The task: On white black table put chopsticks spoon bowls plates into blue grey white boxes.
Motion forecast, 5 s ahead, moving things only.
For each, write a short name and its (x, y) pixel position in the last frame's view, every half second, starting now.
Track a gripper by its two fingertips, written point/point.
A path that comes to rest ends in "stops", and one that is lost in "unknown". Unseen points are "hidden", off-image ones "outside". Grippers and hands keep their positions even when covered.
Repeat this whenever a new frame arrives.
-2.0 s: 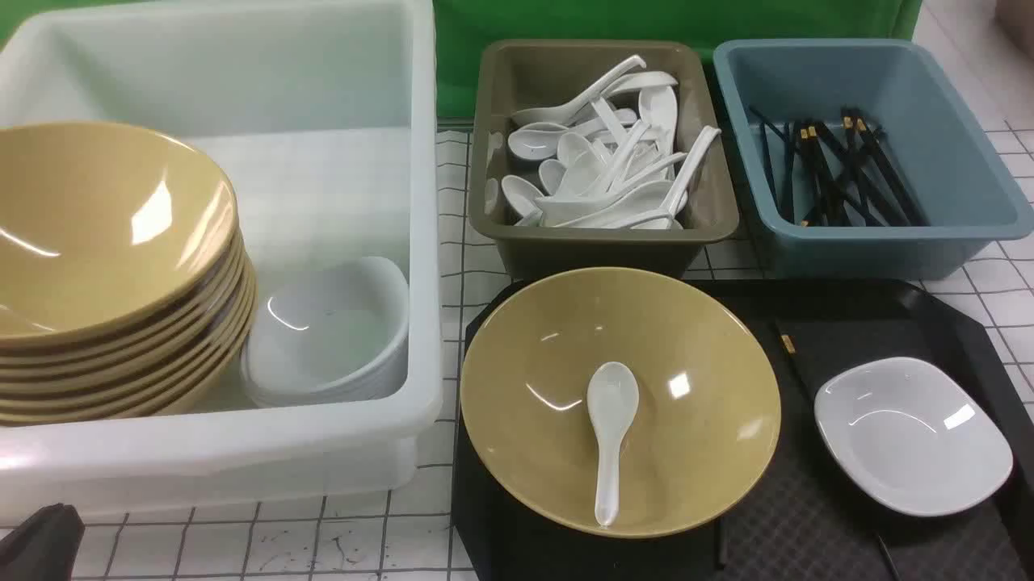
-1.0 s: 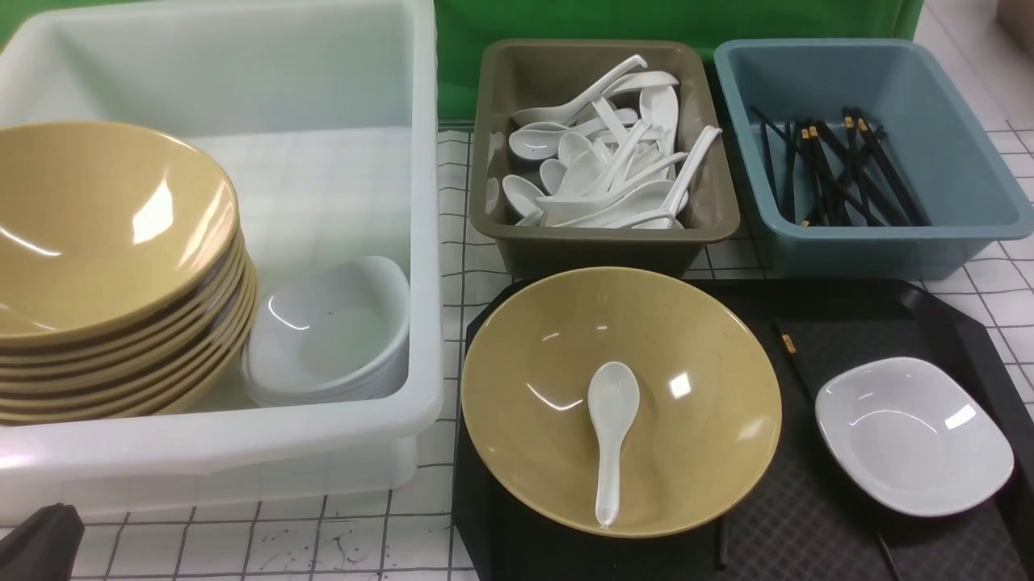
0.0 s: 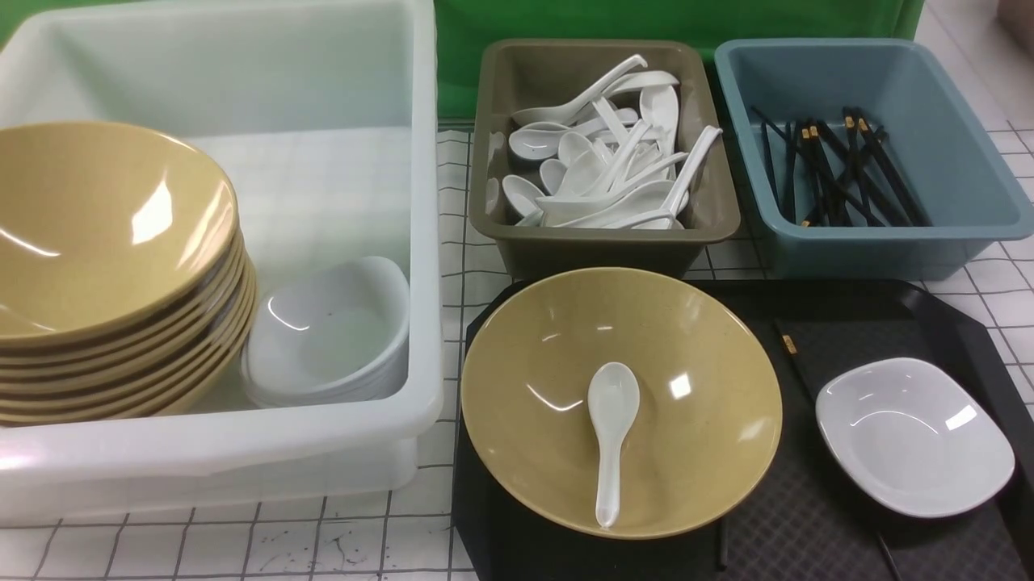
white soup spoon: (612, 432) (612, 432) (612, 432) (611, 433) (609, 434) (606, 436) (617, 427) (650, 262) (653, 79) (585, 187) (585, 187)
large tan bowl: (620, 402) (620, 402) (620, 402) (620, 402) (620, 402) (620, 402) (620, 402) (620, 402) (620, 402) (620, 402) (582, 386)
robot's left gripper: outside outside (250, 222)/(251, 222) (601, 347)/(637, 379) (573, 413)/(608, 444) (603, 427)/(609, 432) (597, 443)/(636, 474) (682, 327)/(684, 330) (602, 93)/(638, 110) (550, 220)/(610, 250) (537, 323)/(579, 353)
robot's right gripper: outside outside outside (990, 551)/(995, 549) (977, 552)/(982, 550) (975, 549)/(980, 547) (975, 549)/(980, 547) (974, 548)/(980, 545) (973, 543)/(980, 540) (967, 547)/(975, 544) (965, 548)/(975, 544)

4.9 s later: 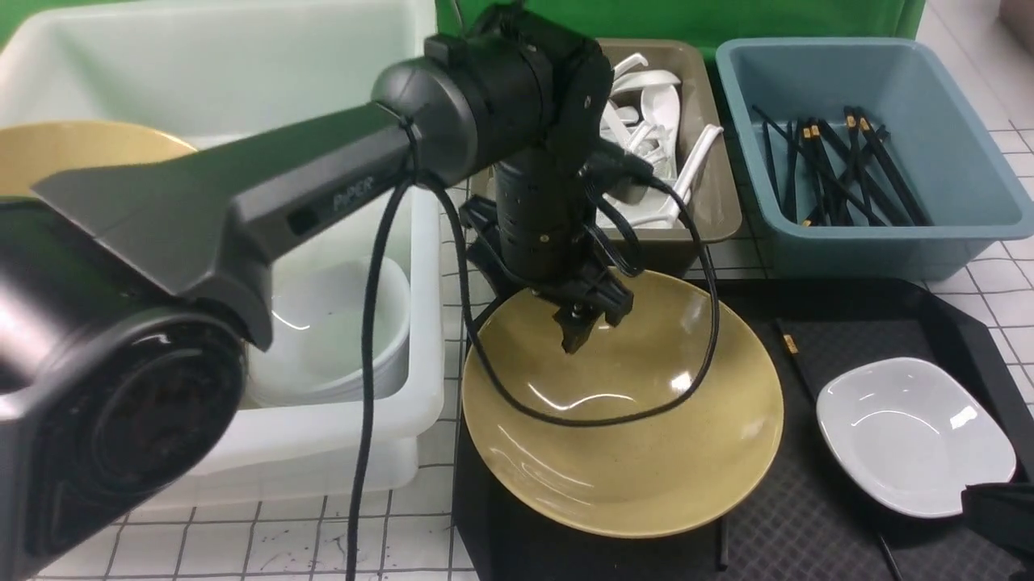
large tan bowl: (620, 402) (429, 320) (237, 238) (84, 192) (76, 213) stops
small white dish: (914, 436) (914, 436) (914, 436) (914, 436) (914, 436) (906, 432) (866, 414) (763, 391) (565, 358) (368, 326) (328, 320)
black chopstick with gold band: (838, 450) (838, 450) (838, 450) (838, 450) (838, 450) (830, 447) (787, 433) (761, 425) stops
robot's left gripper: (521, 306)/(571, 340) (589, 304)/(592, 306) outside outside outside outside outside outside outside outside outside
robot's right gripper: (965, 548)/(974, 544) (964, 548)/(975, 543) (964, 548)/(976, 543) (964, 540)/(977, 535) (990, 495)/(1017, 490) (920, 411)/(985, 392) (891, 459)/(928, 449) (786, 259)/(794, 258) (412, 266)/(422, 263) (469, 175)/(523, 152) (807, 389)/(870, 387)

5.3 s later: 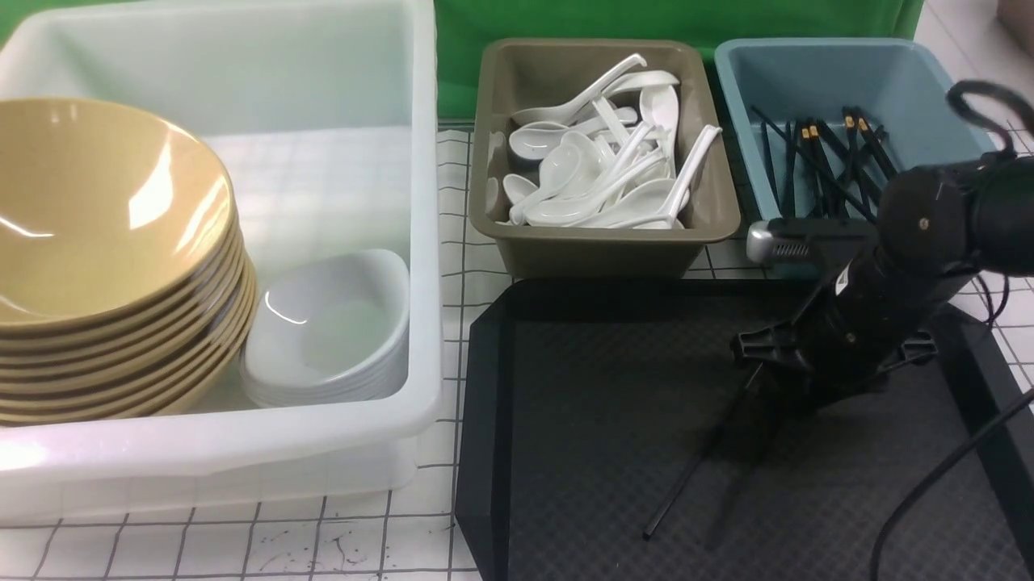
black chopstick with gold band: (763, 432) (777, 324) (791, 216) (803, 136) (800, 168) stops
black chopstick: (717, 428) (713, 429) (709, 430) (706, 431) (706, 431) (704, 431) (701, 431) (711, 445) (767, 226) (791, 113) (779, 168)
robot's right gripper: (774, 422)/(822, 423) (829, 459)/(837, 456) (869, 113)/(879, 110) (806, 178)/(839, 173) (722, 444)/(766, 434) (738, 464)/(743, 462) (703, 454)/(735, 446) (713, 475)/(730, 467) (763, 334)/(770, 329) (831, 131)/(846, 129) (925, 93)/(933, 91)

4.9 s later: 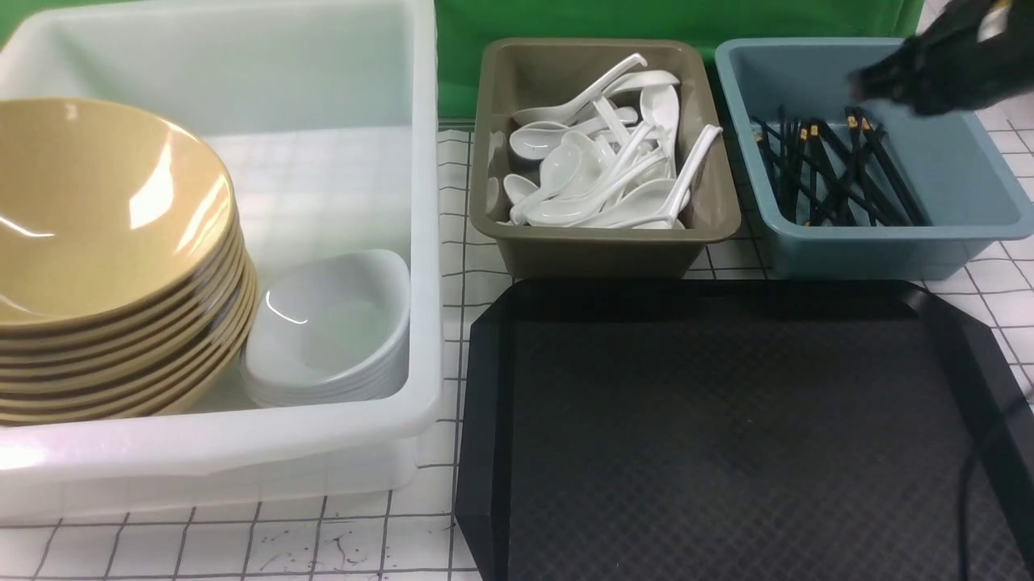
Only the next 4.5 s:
robot's left gripper: outside outside outside outside outside outside outside (95, 530)/(95, 530) (81, 526)/(81, 526) (74, 526)/(74, 526)
robot's right gripper: (899, 122)/(916, 120) (1029, 232)/outside (999, 450)/(1004, 448) outside outside stops

